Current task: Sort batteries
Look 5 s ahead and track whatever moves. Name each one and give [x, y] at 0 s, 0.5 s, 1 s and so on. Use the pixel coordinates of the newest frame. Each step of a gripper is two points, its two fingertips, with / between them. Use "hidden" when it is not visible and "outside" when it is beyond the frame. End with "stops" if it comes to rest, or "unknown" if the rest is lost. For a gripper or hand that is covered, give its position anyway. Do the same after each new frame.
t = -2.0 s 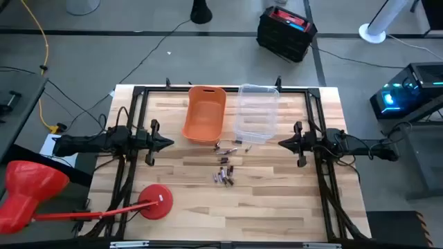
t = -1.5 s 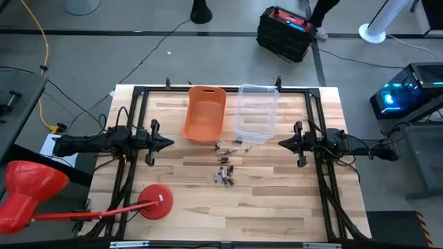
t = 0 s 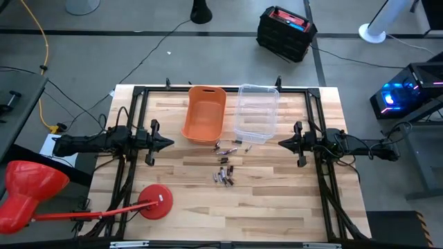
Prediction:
robot's left gripper: [174, 143]/[174, 143] [174, 143]/[174, 143] [174, 143]/[174, 143] [174, 143]/[174, 143] [174, 143]/[174, 143] [153, 125]/[153, 125] [170, 136]/[170, 137] [187, 147]/[187, 147] [189, 152]/[189, 152] [190, 166]/[190, 166] [193, 166]/[193, 166]
robot's right gripper: [278, 144]/[278, 144] [278, 144]/[278, 144] [278, 143]/[278, 143] [311, 115]/[311, 115] [256, 138]/[256, 138] [242, 164]/[242, 164] [245, 170]/[245, 170] [241, 161]/[241, 160] [243, 165]/[241, 154] [244, 159]/[241, 152] [247, 154]/[244, 148]

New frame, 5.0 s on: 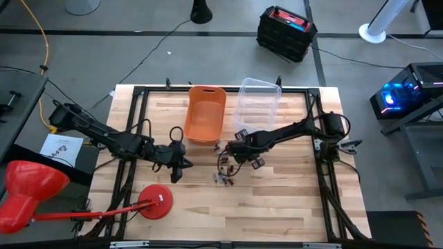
robot's left gripper: [193, 166]/[193, 166] [193, 164]/[193, 164] [198, 161]/[198, 161] [200, 148]/[200, 148] [205, 133]/[205, 133] [216, 139]/[216, 146] [219, 168]/[215, 176] [223, 157]/[223, 161] [222, 158]/[222, 161] [223, 160]/[223, 162] [207, 115]/[208, 117]
robot's right gripper: [247, 154]/[244, 148] [248, 153]/[247, 152] [231, 149]/[231, 149] [241, 110]/[241, 110] [249, 105]/[251, 103] [246, 109]/[252, 103] [255, 104]/[259, 98] [258, 102]/[262, 96] [258, 102]/[262, 96] [258, 102]/[263, 96] [258, 99]/[263, 93]

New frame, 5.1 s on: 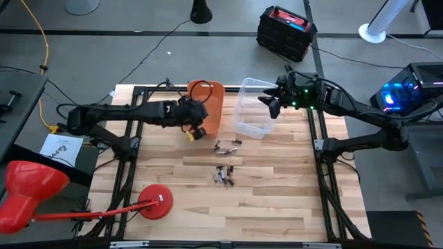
robot's left gripper: [203, 116]/[204, 118] [204, 113]/[207, 119] [200, 116]/[202, 122] [200, 116]/[203, 123] [203, 121]/[205, 127] [192, 104]/[194, 112] [207, 112]/[209, 119] [217, 144]/[219, 151] [220, 151]/[221, 158] [224, 154]/[225, 155] [240, 111]/[241, 114]
robot's right gripper: [258, 98]/[263, 92] [244, 115]/[246, 108] [234, 164]/[234, 155] [233, 156]/[231, 148] [233, 157]/[233, 152] [231, 135]/[232, 132] [255, 103]/[258, 100] [257, 108]/[263, 102] [257, 109]/[263, 102] [256, 111]/[262, 104] [258, 93]/[265, 87]

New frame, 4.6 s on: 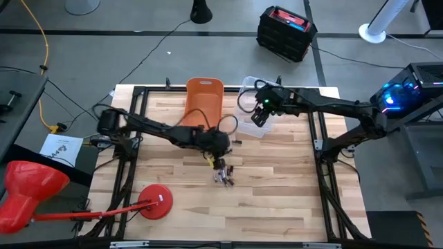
robot's left gripper: [228, 149]/[229, 150] [242, 109]/[243, 112] [239, 114]/[240, 121] [210, 144]/[211, 149] [204, 158]/[205, 163] [202, 166]/[202, 172] [203, 160]/[204, 166] [205, 152]/[206, 158] [189, 118]/[191, 124] stops
robot's right gripper: [255, 109]/[261, 103] [258, 91]/[265, 85] [255, 99]/[261, 92] [244, 162]/[244, 153] [232, 179]/[228, 170] [235, 174]/[230, 166] [236, 175]/[231, 168] [237, 165]/[236, 163] [213, 118]/[214, 116] [206, 114]/[208, 110] [211, 125]/[213, 117]

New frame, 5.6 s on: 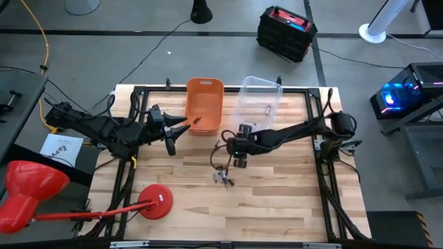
robot's left gripper: [188, 119]/[191, 125] [188, 119]/[191, 125] [188, 119]/[191, 125] [188, 119]/[191, 125] [189, 121]/[192, 127] [189, 121]/[192, 127] [206, 141]/[208, 147] [214, 145]/[218, 150] [213, 151]/[216, 155] [214, 145]/[214, 145] [204, 116]/[207, 118]
robot's right gripper: [233, 150]/[234, 142] [233, 143]/[235, 135] [234, 146]/[236, 139] [234, 163]/[234, 162] [200, 129]/[200, 127] [201, 107]/[206, 101] [220, 105]/[225, 96] [249, 102]/[256, 93] [252, 107]/[259, 98] stops

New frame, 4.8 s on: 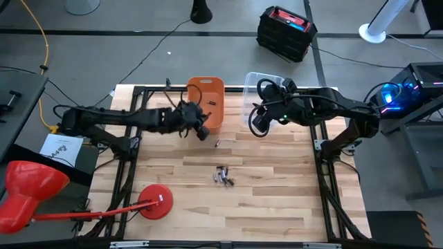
black battery: hidden [215, 117] [213, 119] [208, 124] [205, 126] [204, 127] [204, 127] [204, 127] [204, 127] hidden hidden
black and gold battery: [230, 182] [230, 182] hidden hidden [210, 193] stops
silver battery: [224, 181] [224, 181] hidden hidden hidden hidden hidden hidden hidden hidden [268, 98]
robot's left gripper: [206, 116]/[208, 118] [208, 131]/[211, 135] [197, 147]/[198, 153] [191, 142]/[191, 148] [190, 142]/[191, 148] [191, 138]/[192, 144] [197, 157]/[198, 163] [195, 161]/[197, 167] [202, 141]/[205, 146] [228, 127]/[231, 133] [248, 117]/[249, 126]
robot's right gripper: [253, 104]/[260, 96] [249, 115]/[255, 106] [232, 173]/[232, 164] [230, 185]/[232, 176] [235, 176]/[235, 175] [254, 111]/[255, 109] [264, 92]/[267, 88] [268, 103]/[272, 99] [263, 93]/[267, 91] [265, 93]/[268, 91] [277, 96]/[280, 93]

